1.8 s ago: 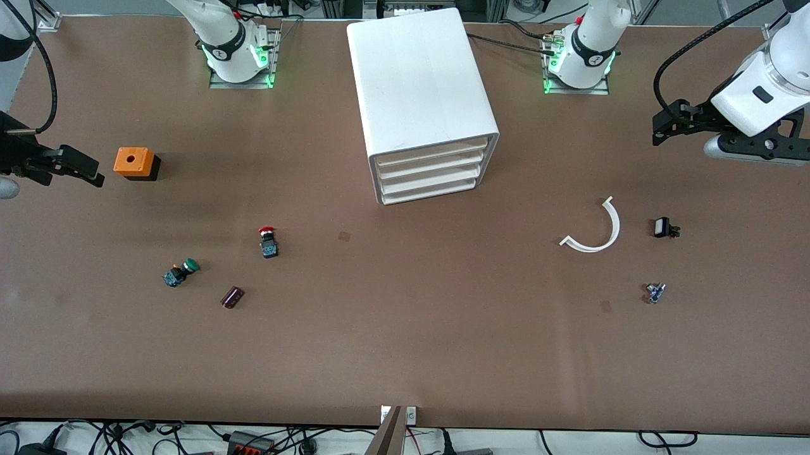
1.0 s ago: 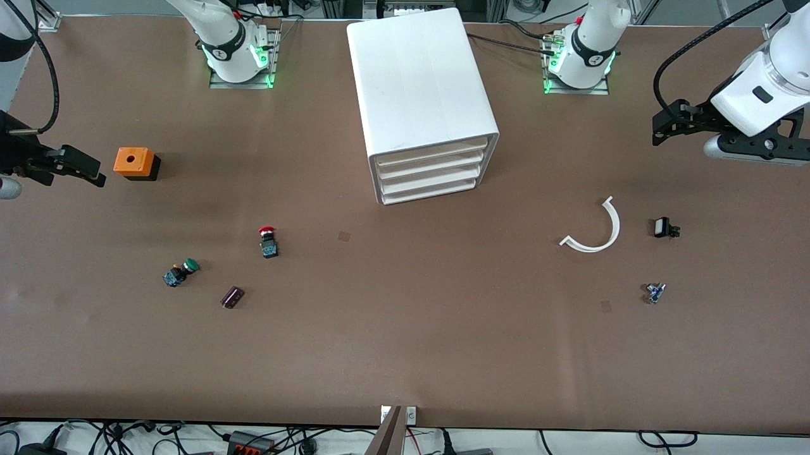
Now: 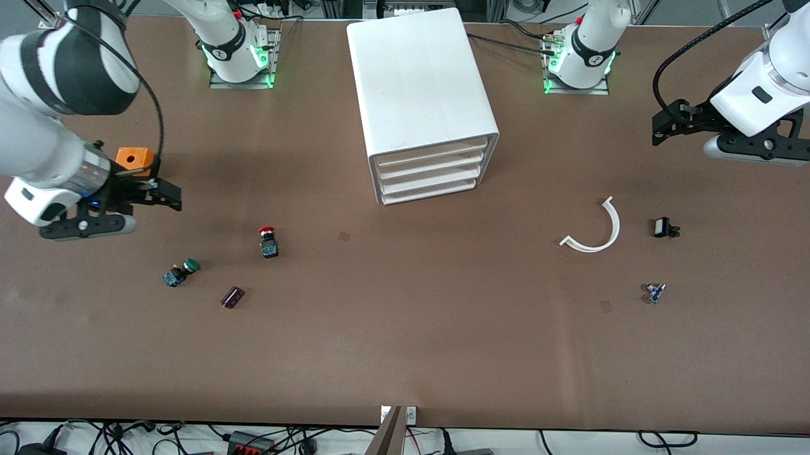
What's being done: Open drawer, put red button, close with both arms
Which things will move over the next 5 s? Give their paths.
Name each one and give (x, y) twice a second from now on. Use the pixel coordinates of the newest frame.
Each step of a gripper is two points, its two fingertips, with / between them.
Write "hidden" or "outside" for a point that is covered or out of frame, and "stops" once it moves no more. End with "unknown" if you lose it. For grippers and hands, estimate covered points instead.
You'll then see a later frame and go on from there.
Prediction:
red push button: (268, 241) (268, 241) (268, 241) (268, 241) (268, 241) (268, 241) (268, 241) (268, 244) (264, 264) (319, 252) (398, 234)
white drawer: (423, 111) (423, 111) (423, 111) (423, 111) (423, 111) (423, 111) (423, 111) (423, 112) (425, 126) (435, 173) (435, 177)
robot's left gripper: (654, 141)/(706, 147) (654, 141)/(706, 147) (654, 141)/(706, 147) (615, 117)/(659, 127) (550, 139)/(573, 158) (496, 183)/(501, 203) (459, 163)/(460, 184) (456, 156)/(456, 166) (460, 172)/(460, 175) (474, 219)/(474, 225) (490, 208)/(499, 225)
robot's right gripper: (133, 212)/(177, 207) (168, 220)/(212, 212) (178, 227)/(221, 219) (193, 235)/(233, 228) (235, 251)/(269, 243) (247, 251)/(280, 243) (254, 248)/(286, 240) (263, 246)/(277, 242) (256, 268)/(273, 263) (305, 265)/(323, 258) (404, 241)/(421, 231)

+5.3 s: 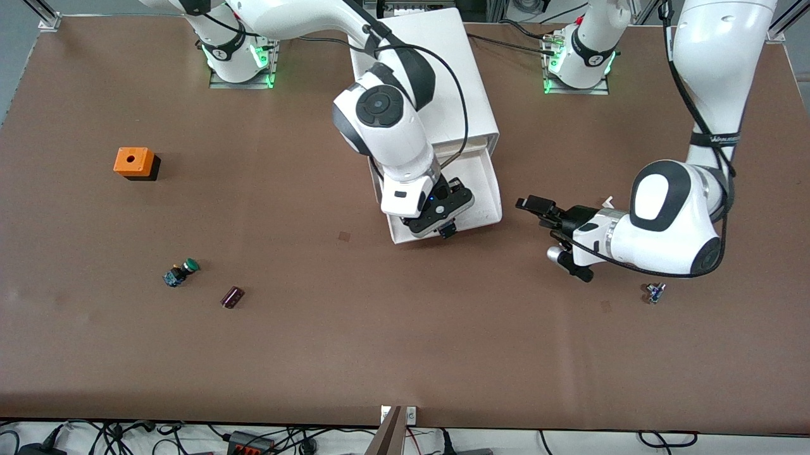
red push button: (445, 222) (442, 213) (440, 206) (440, 206) (440, 206) (440, 206) (440, 203) (436, 189) (430, 162) hidden hidden
white drawer: (435, 177) (435, 177) (435, 177) (435, 177) (435, 177) (435, 177) (435, 174) (431, 160) (426, 131) (423, 115) (423, 112)
robot's left gripper: (516, 203)/(537, 220) (558, 219)/(595, 233) (568, 240)/(606, 251) (564, 240)/(602, 249) (531, 258)/(569, 259) (455, 266)/(492, 269) (436, 253)/(471, 252) (435, 222)/(469, 222) (425, 194)/(458, 191) (422, 181)/(455, 178) (421, 179)/(454, 176)
robot's right gripper: (435, 230)/(451, 220) (426, 220)/(441, 212) (432, 213)/(447, 205) (429, 214)/(465, 198) (316, 268)/(359, 262) (197, 251)/(241, 248) (137, 241)/(182, 241) (38, 211)/(88, 218) (25, 191)/(77, 195) (45, 174)/(95, 178) (45, 169)/(95, 173)

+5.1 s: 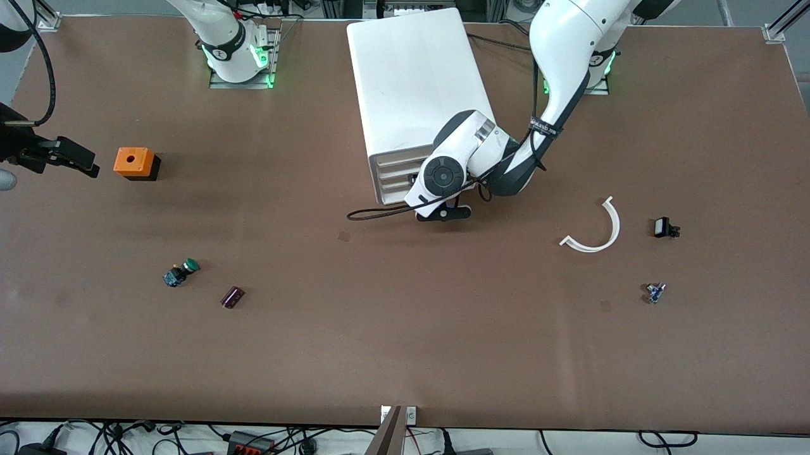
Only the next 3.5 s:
robot's left gripper: (421, 179)/(454, 176) (420, 178)/(454, 175) (433, 198)/(468, 193) (513, 228)/(554, 228) (608, 180)/(656, 187) (666, 168)/(715, 172) (653, 150)/(704, 156) (656, 157)/(707, 162)

